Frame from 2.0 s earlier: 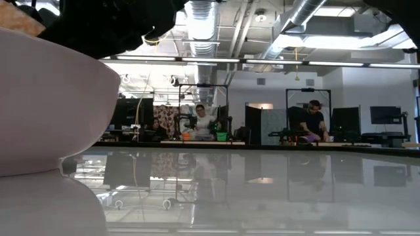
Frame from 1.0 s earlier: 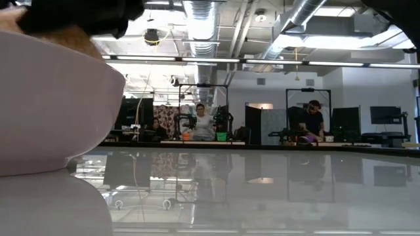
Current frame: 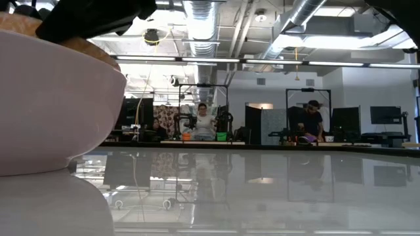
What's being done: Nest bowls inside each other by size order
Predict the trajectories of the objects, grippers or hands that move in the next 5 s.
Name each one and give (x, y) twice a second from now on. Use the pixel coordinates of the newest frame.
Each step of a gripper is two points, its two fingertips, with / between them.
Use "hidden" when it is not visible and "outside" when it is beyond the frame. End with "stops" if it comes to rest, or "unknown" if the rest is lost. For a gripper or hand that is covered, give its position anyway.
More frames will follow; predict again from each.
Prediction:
wooden bowl: (49, 58) (46, 58) (36, 71) hidden hidden hidden hidden hidden hidden hidden hidden
right gripper: (37, 34)/(47, 43) (28, 33)/(39, 42) (24, 30)/(38, 45) (34, 35)/(42, 44) (13, 35)/(33, 46) (5, 25)/(28, 31) (18, 32)/(35, 37) (30, 44)/(43, 51) (37, 49)/(49, 55) (41, 53)/(53, 58) (43, 55)/(55, 59)

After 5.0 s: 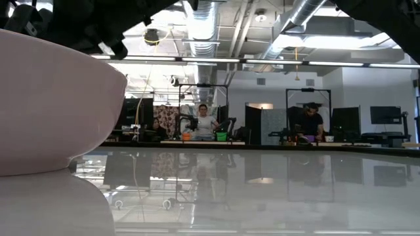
left gripper: (82, 82)/(79, 80) (93, 70)/(90, 67) (98, 50)/(96, 47) (97, 48)/(96, 45) (98, 49)/(96, 46) (98, 50)/(97, 47) (98, 50)/(97, 47) (94, 68)/(92, 65) (89, 85)/(86, 82) (89, 88)/(85, 86) (89, 88)/(85, 86)
right gripper: (43, 55)/(55, 59) (77, 39)/(85, 44) (122, 33)/(125, 37) (216, 47)/(219, 50) (271, 41)/(273, 44) (294, 58)/(295, 61) (316, 75)/(317, 78) (318, 77)/(319, 80) stops

